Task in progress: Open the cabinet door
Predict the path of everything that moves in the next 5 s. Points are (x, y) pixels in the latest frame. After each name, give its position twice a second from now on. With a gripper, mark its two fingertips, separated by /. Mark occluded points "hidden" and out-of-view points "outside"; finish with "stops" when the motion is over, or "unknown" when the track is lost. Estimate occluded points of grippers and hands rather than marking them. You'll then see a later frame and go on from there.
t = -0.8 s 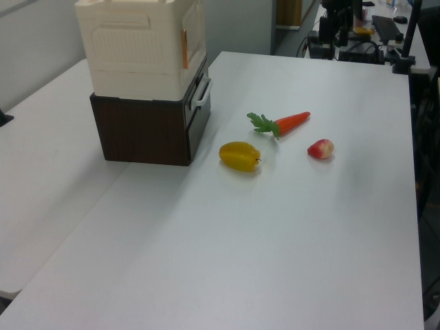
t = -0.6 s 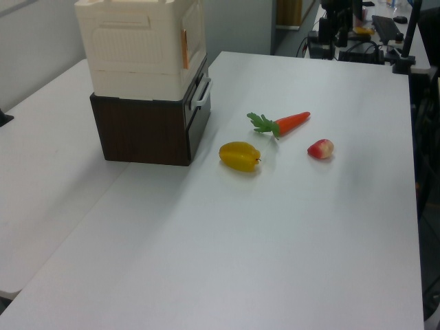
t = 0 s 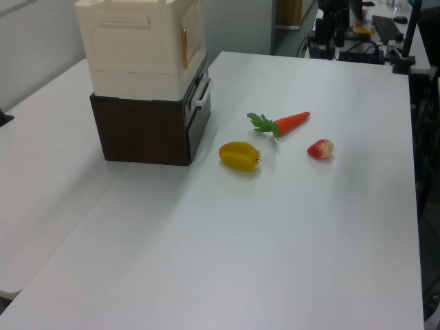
cream cabinet door with orange handle: (195, 35) (195, 35) (195, 35) (195, 35) (195, 35) (195, 35) (195, 35) (195, 35) (197, 35) (211, 35) (229, 32)
gripper: (340, 48)/(325, 58) (334, 49)/(322, 59) (292, 52)/(280, 62) (246, 56)/(233, 63) (197, 60)/(185, 67) (189, 50)/(179, 58) (189, 48)/(182, 54) (186, 52)/(184, 54) (189, 52)/(187, 54) (219, 51)/(217, 53) (275, 49)/(266, 56)

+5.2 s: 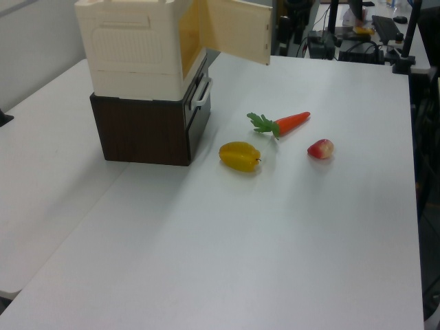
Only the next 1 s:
cream cabinet door with orange handle: (236, 29) (242, 23) (244, 20)
gripper: (295, 45)/(282, 56) (320, 45)/(307, 55) (334, 40)/(321, 50)

